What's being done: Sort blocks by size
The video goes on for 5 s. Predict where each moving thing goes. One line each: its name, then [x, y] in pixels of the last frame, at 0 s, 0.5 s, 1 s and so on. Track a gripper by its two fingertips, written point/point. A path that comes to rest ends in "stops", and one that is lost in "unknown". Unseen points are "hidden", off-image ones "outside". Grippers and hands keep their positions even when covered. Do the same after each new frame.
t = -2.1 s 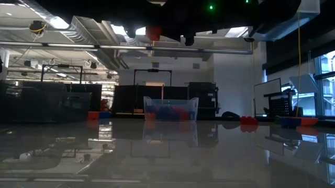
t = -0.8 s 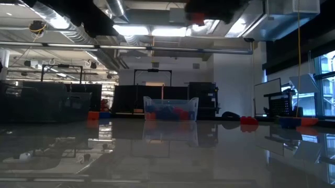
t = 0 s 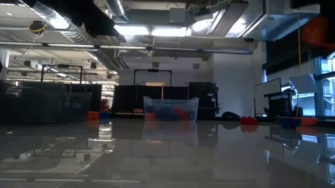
robot's left gripper: [118, 35]/[113, 27] [117, 36]/[112, 29] [118, 35]/[113, 28] [116, 50]/[118, 47] [106, 82]/[113, 83] [96, 105]/[103, 106] [97, 114]/[104, 115] [105, 109]/[111, 110] [103, 106]/[109, 106] [103, 117]/[109, 117] [106, 119]/[109, 120]
robot's right gripper: [331, 40]/[327, 52] outside outside outside [263, 30]/[277, 40] [242, 46]/[259, 52] stops

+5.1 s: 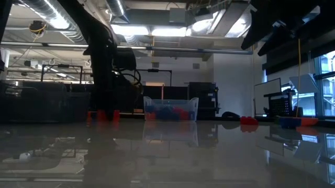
red block: [108, 115] [129, 56] [135, 26] [140, 13] [141, 13] [180, 11] hidden hidden hidden hidden hidden
robot's left gripper: [107, 118]/[109, 119] [131, 63]/[132, 62] [139, 25]/[137, 22] [146, 19]/[144, 15] [148, 15]/[146, 11] [139, 22]/[134, 14] [115, 49]/[110, 44] [115, 49]/[110, 44] [116, 52]/[113, 48] [104, 76]/[108, 77] [105, 100]/[110, 102]
robot's right gripper: [243, 48]/[259, 54] [237, 47]/[252, 52] [175, 33]/[184, 42] outside/[147, 5] outside/[143, 3] outside/[162, 3] outside/[302, 6] outside outside [270, 11]/[275, 22] [235, 41]/[246, 39]

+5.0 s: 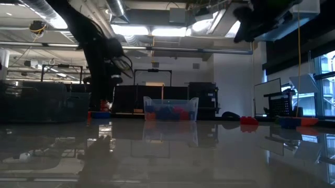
blue block: [100, 115] [109, 116] [116, 117] [117, 118] [117, 118] [117, 118] [120, 110] [125, 98] [152, 33] [156, 26] [160, 20]
orange block: [87, 115] [93, 115] [96, 115] stops
robot's left gripper: [105, 100]/[110, 102] [107, 114]/[112, 115] [118, 114]/[120, 115] [115, 86]/[118, 88] [118, 98]/[121, 95] [117, 104]/[120, 105] [114, 120]/[116, 123] [130, 100]/[130, 100] [156, 41]/[155, 39] [164, 27]/[163, 23] [165, 23]/[164, 19]
robot's right gripper: [235, 41]/[246, 39] [234, 56]/[243, 51] [235, 57]/[244, 52] [234, 57]/[243, 53] [234, 57]/[243, 53] [233, 57]/[242, 53] [233, 57]/[242, 53] [221, 62]/[228, 60] [179, 16]/[183, 27] [160, 5]/[164, 17] [160, 11]/[161, 16]

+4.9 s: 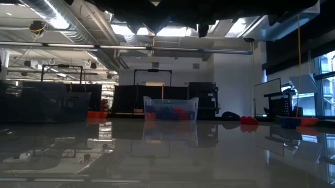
blue block: [159, 20] [203, 8] hidden hidden hidden hidden hidden hidden hidden hidden hidden
robot's left gripper: [165, 23]/[164, 19] [140, 39]/[135, 35] [132, 49]/[127, 46] [132, 49]/[127, 46] [133, 49]/[127, 47] [125, 72]/[127, 73] [91, 95]/[96, 96] [80, 113]/[85, 114] [105, 117]/[110, 117] [106, 94]/[110, 94] [76, 104]/[81, 105]
robot's right gripper: [160, 10]/[161, 15] outside/[200, 5] outside outside outside [251, 27]/[250, 37] [212, 76]/[219, 75] [202, 81]/[208, 80] stops

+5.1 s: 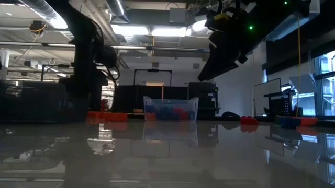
orange block: [115, 117] [115, 117] [117, 117] [119, 112] [132, 85] [145, 58] [156, 34] [161, 24] [172, 21] hidden hidden
robot's left gripper: [77, 106]/[83, 107] [96, 115]/[101, 114] [116, 107]/[119, 106] [122, 106]/[124, 105] [112, 123]/[113, 124] [129, 98]/[128, 98] [159, 40]/[156, 36] [161, 33]/[158, 29] [145, 32]/[137, 21] [130, 38]/[122, 30] [131, 36]/[123, 29]
robot's right gripper: [200, 79]/[206, 78] [199, 78]/[205, 77] [199, 77]/[205, 77] [196, 79]/[203, 79] [197, 83]/[203, 82] [189, 76]/[196, 77] [161, 28]/[166, 34] [157, 15]/[159, 21] [183, 5]/[182, 12] outside outside

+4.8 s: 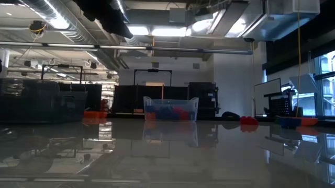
robot's left gripper: [130, 37]/[123, 30] [131, 36]/[123, 29] [124, 55]/[122, 53] [108, 84]/[115, 86] [92, 105]/[98, 107] [94, 113]/[98, 115] [111, 118]/[114, 119] [114, 103]/[116, 103] [97, 107]/[100, 108] [90, 115]/[94, 117] [92, 117]/[93, 118]
robot's right gripper: outside outside [320, 41]/[324, 55] [218, 51]/[226, 51] [208, 77]/[216, 72] [208, 82]/[215, 78] stops

